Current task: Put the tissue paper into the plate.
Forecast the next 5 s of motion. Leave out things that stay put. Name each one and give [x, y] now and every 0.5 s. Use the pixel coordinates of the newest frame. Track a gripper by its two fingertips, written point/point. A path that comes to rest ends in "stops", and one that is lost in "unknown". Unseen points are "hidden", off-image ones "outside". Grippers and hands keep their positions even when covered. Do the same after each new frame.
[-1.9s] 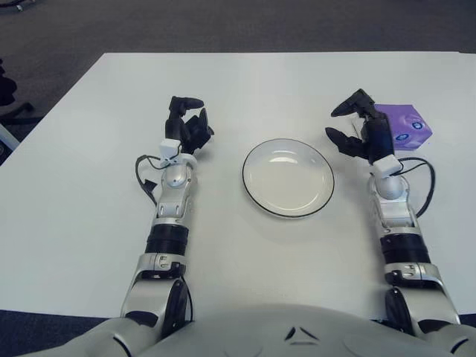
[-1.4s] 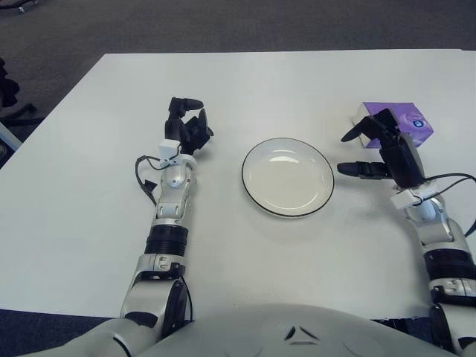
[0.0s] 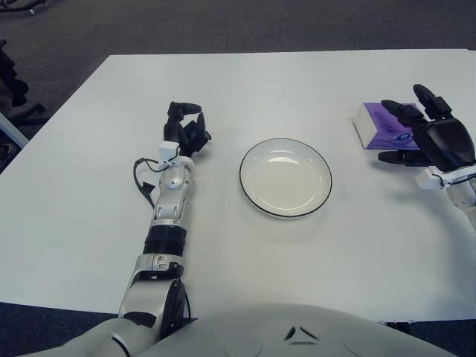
purple tissue pack: [392, 125] [392, 125] [392, 125] [391, 125] [389, 122] [388, 121] [387, 122] [386, 126] [388, 129] [387, 122] [369, 105]
right gripper: [379, 156]/[382, 102] [385, 148]/[388, 93] [382, 141]/[383, 91] [377, 140]/[378, 97] [373, 133]/[375, 96] [373, 129]/[374, 94] [370, 133]/[371, 99] [369, 139]/[371, 106] [372, 142]/[373, 109] [371, 137]/[374, 103] [355, 125]/[358, 86]

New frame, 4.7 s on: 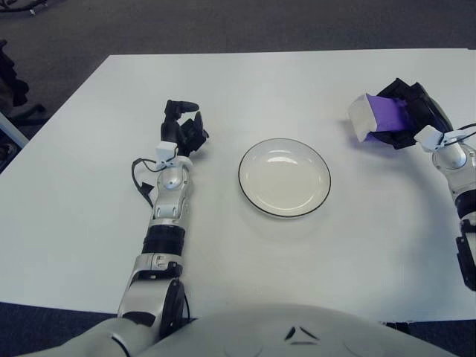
purple tissue pack: [386, 117] [358, 97] [333, 100] [319, 120] [304, 139] [291, 156] [285, 165] [286, 173] stops
right gripper: [370, 133]/[373, 99] [345, 119]/[348, 77] [325, 126]/[321, 79] [316, 145]/[302, 102] [306, 164]/[284, 125] [299, 181]/[269, 143] [301, 187]/[260, 144] [300, 187]/[252, 132] [308, 180]/[260, 113] [313, 164]/[280, 93] [315, 144]/[308, 72]

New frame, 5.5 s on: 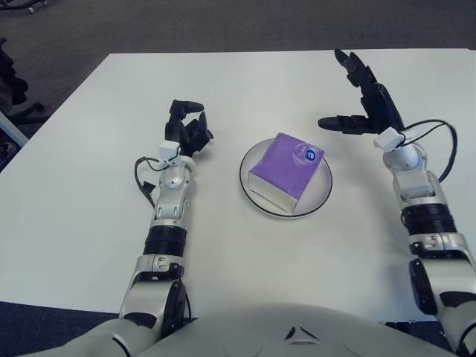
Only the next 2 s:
right gripper: [318, 123]/[335, 51] [335, 117]/[344, 78] [342, 121]/[343, 104] [343, 129]/[341, 121] [344, 134]/[343, 132]

